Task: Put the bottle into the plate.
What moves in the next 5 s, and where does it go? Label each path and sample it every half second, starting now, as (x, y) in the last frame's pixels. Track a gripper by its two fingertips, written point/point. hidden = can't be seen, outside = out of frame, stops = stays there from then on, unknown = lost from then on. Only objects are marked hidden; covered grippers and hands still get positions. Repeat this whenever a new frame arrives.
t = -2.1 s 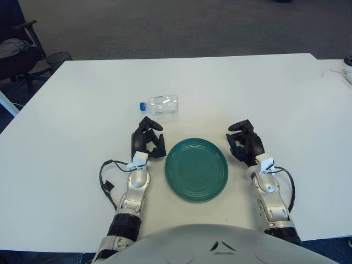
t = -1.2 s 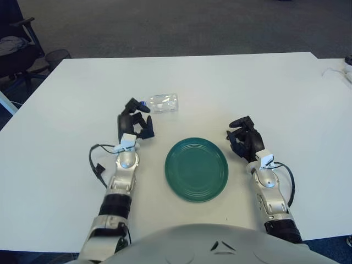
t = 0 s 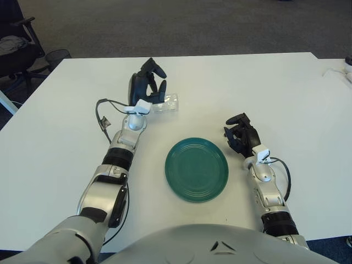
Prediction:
left gripper: (165, 80)/(166, 77) (178, 92)/(180, 89) (178, 95)/(180, 92) (175, 94)/(178, 85) (172, 92)/(176, 75) (169, 91)/(174, 67) (169, 101)/(175, 69) (166, 99)/(169, 69) (167, 101)/(169, 74) (168, 103)/(170, 79) (169, 106)/(171, 84)

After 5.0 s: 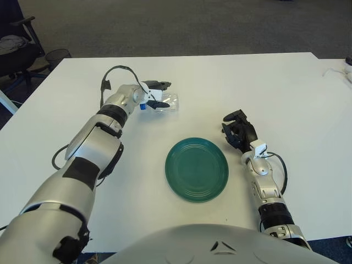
clear plastic bottle with blue cap: (161, 104) (161, 104) (162, 104) (163, 105) (162, 105) (155, 104) (149, 102) (147, 102) (146, 103) (147, 103) (158, 97)
left gripper: (169, 106)/(171, 84) (174, 109)/(175, 87) (177, 113)/(179, 92) (178, 115)/(179, 95) (175, 115)/(176, 97) (166, 113)/(168, 95) (159, 113)/(161, 94) (156, 114)/(159, 94) (155, 114)/(158, 96) (158, 113)/(159, 97) (171, 105)/(168, 90)

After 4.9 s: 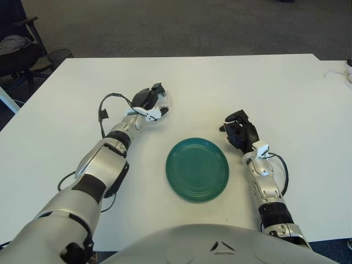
clear plastic bottle with blue cap: (154, 101) (174, 82) (180, 87) (194, 120) (204, 151) (197, 149) (195, 146) (195, 144) (199, 154) (201, 159) (197, 162)
left gripper: (168, 109)/(164, 95) (185, 92)/(183, 71) (188, 98)/(193, 76) (191, 134)/(212, 114) (193, 166)/(224, 155) (186, 162)/(217, 155) (185, 160)/(213, 153) (186, 158)/(215, 151) (188, 165)/(216, 159) (187, 168)/(218, 162) (186, 180)/(225, 158)

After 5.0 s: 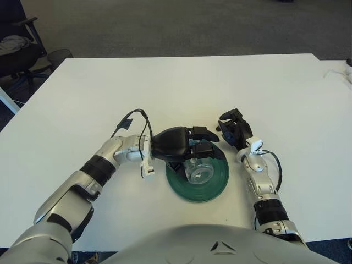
clear plastic bottle with blue cap: (197, 162) (195, 161) (193, 160) (193, 157) (193, 155) (194, 155) (195, 153) (199, 165) (200, 170) (200, 173) (200, 173)
left gripper: (186, 180)/(225, 158) (183, 178)/(227, 151) (180, 176)/(229, 143) (179, 172)/(228, 138) (179, 170)/(230, 138) (179, 167)/(233, 142) (179, 161)/(235, 142) (181, 158)/(234, 142) (181, 155)/(232, 143) (180, 154)/(231, 147) (188, 139)/(232, 116)
right gripper: (218, 121)/(220, 118) (220, 120)/(221, 117) (222, 120)/(221, 116) (221, 128)/(221, 116) (220, 131)/(221, 116) (219, 126)/(221, 112) (214, 128)/(218, 115) (212, 129)/(216, 115) (209, 129)/(215, 117) (210, 130)/(214, 117) (213, 130)/(215, 117)

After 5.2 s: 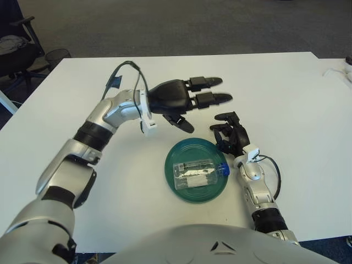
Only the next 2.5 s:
left gripper: (193, 131)/(232, 98) (168, 81)/(170, 58) (148, 85)/(149, 82) (146, 106)/(148, 106) (153, 121)/(155, 116) (161, 129)/(163, 120)

